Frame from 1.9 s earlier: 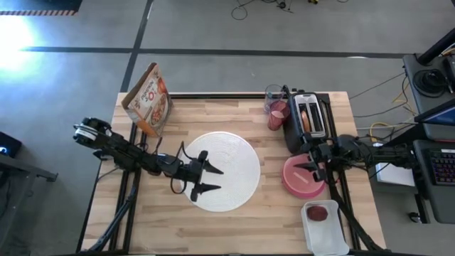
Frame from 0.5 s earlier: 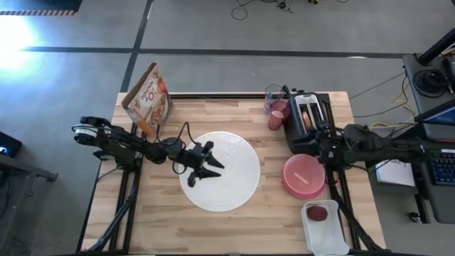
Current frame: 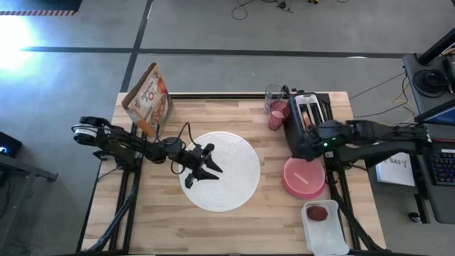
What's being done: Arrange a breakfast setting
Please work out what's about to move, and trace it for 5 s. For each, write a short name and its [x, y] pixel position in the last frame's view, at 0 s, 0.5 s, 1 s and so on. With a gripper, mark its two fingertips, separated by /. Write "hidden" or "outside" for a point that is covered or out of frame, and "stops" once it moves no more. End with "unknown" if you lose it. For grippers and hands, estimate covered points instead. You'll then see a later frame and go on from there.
translucent peach bowl: [304, 174] [304, 174] [304, 174] [304, 174] [304, 174] [304, 174] [304, 174] [306, 174] [307, 172] [297, 172] [274, 160]
robot's left gripper: [223, 173]/[220, 178] [218, 174]/[215, 180] [214, 180]/[210, 185] [212, 182]/[208, 187] [212, 182]/[208, 187] [212, 182]/[208, 187] [212, 182]/[208, 187] [212, 182]/[208, 187] [213, 181]/[209, 186] [213, 180]/[210, 185] [214, 177]/[210, 182]
robot's right gripper: [288, 159]/[292, 158] [287, 175]/[292, 174] [281, 183]/[287, 181] [280, 183]/[286, 180] [282, 180]/[288, 176] [282, 179]/[288, 176] [280, 180]/[286, 176] [284, 179]/[289, 176] [287, 180]/[287, 180] [280, 184]/[280, 184] [261, 174]/[261, 174]

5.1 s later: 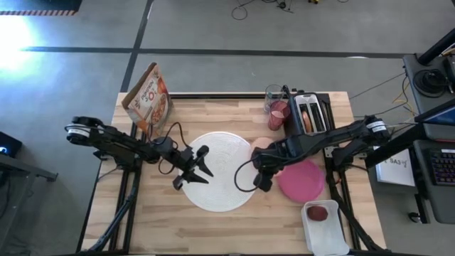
translucent peach bowl: [269, 157] [256, 157] [248, 157] [249, 160] [249, 162] [247, 163] stops
robot's left gripper: [213, 177]/[209, 182] [211, 175]/[206, 180] [203, 171]/[199, 177] [203, 171]/[198, 177] [203, 171]/[199, 177] [204, 171]/[199, 177] [208, 173]/[204, 178] [207, 174]/[207, 178] [205, 182]/[205, 186] [208, 183]/[206, 188] [210, 186]/[207, 192]
robot's right gripper: [258, 173]/[258, 173] [248, 173]/[248, 173] [250, 176]/[250, 176] [250, 179]/[250, 179] [250, 179]/[250, 179] [246, 182]/[245, 178] [244, 187]/[244, 184] [251, 199]/[251, 198] [276, 210]/[277, 205] [283, 201]/[288, 197] [283, 197]/[288, 193]

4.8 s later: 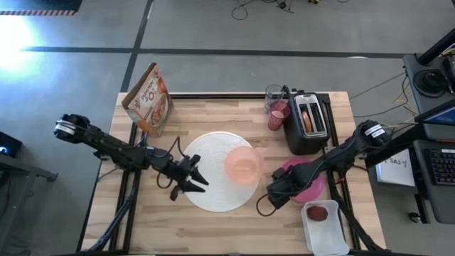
magenta plate: [301, 181] [301, 180] [301, 180] [299, 181] [285, 188] [272, 195] [260, 203] [256, 209] [254, 209] [249, 212] [237, 205]
dark red fruit: [317, 213] [317, 213] [317, 213] [317, 213] hidden hidden hidden [306, 215] stops
robot's left gripper: [209, 186]/[206, 191] [211, 189]/[207, 196] [207, 203]/[203, 209] [206, 204]/[201, 211] [213, 208]/[208, 215] [220, 211]/[213, 218] [225, 205]/[219, 213] [231, 198]/[226, 207] [234, 205]/[228, 214] [228, 215]/[228, 215] [227, 217]/[227, 217]
robot's right gripper: [283, 198]/[288, 194] [284, 197]/[288, 192] [287, 196]/[287, 196] [290, 201]/[290, 201] [291, 206]/[291, 206] [285, 206]/[285, 206] [282, 218]/[282, 218] [282, 222]/[282, 222] [279, 221]/[279, 221] [278, 220]/[277, 220] [273, 218]/[269, 212]

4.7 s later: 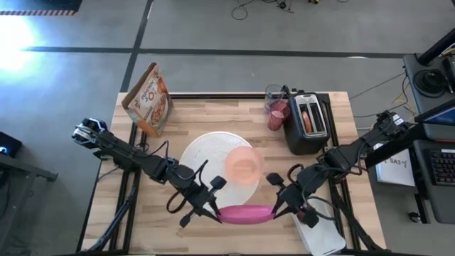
magenta plate: [246, 214] [231, 199] [216, 184] [201, 169] [200, 167] stops
robot's left gripper: [225, 219]/[225, 219] [226, 217]/[226, 217] [221, 194]/[221, 194] [197, 183]/[197, 183] [195, 182]/[195, 183] [195, 184]/[195, 185] [195, 182]/[194, 187] [204, 189]/[203, 195] [209, 198]/[208, 202] [207, 199]/[206, 203] [213, 198]/[212, 202]
robot's right gripper: [273, 217]/[272, 215] [275, 219]/[269, 211] [278, 195]/[276, 186] [284, 191]/[285, 183] [290, 183]/[293, 177] [290, 183]/[294, 177] [290, 184]/[293, 178] [276, 191]/[279, 184] [256, 193]/[257, 188] [241, 205]/[242, 200] [239, 202]/[240, 200]

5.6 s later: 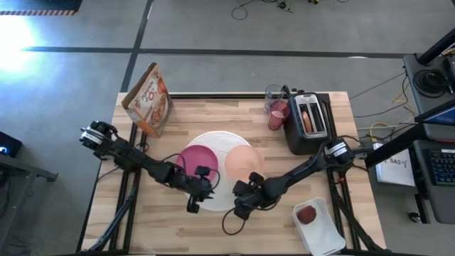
translucent peach bowl: [244, 164] [244, 163] [249, 165] [255, 168] [258, 170] [261, 172] [265, 174] stops
magenta plate: [197, 165] [197, 166] [203, 170] [208, 175] [211, 177] [213, 177] [218, 176] stops
round white placemat: [220, 171] [220, 171] [225, 175] [230, 179] [233, 180] [235, 181] [239, 182] stops
robot's left gripper: [214, 194]/[213, 197] [214, 195]/[213, 199] [217, 189]/[216, 193] [227, 185]/[226, 189] [228, 152]/[228, 155] [223, 150]/[223, 153] [233, 151]/[232, 154] [235, 149]/[234, 152] [227, 155]/[225, 158] [211, 178]/[209, 181] [228, 177]/[227, 181]
robot's right gripper: [239, 196]/[239, 194] [240, 196]/[241, 195] [248, 200]/[248, 198] [255, 204]/[256, 202] [257, 205]/[258, 204] [258, 205]/[259, 204] [258, 205]/[259, 204] [261, 206]/[262, 205] [258, 201]/[259, 199] [265, 167]/[267, 165] [275, 151]/[276, 150]

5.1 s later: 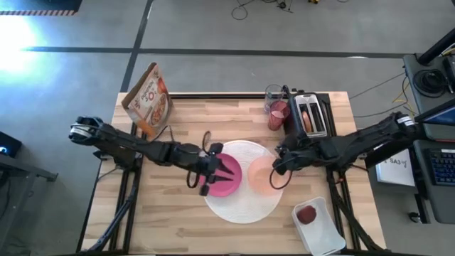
robot's left gripper: [234, 175]/[233, 180] [235, 172]/[234, 176] [233, 164]/[230, 171] [234, 144]/[230, 153] [235, 159]/[230, 167] [234, 165]/[229, 173] [233, 167]/[227, 174] stops
robot's right gripper: [275, 150]/[276, 148] [270, 149]/[272, 146] [270, 139]/[275, 131] [270, 133]/[276, 125] [278, 123]/[284, 115] [275, 121]/[281, 113] [275, 119]/[282, 112] [274, 122]/[280, 115] [275, 121]/[278, 118] [275, 125]/[275, 125] [264, 133]/[264, 133]

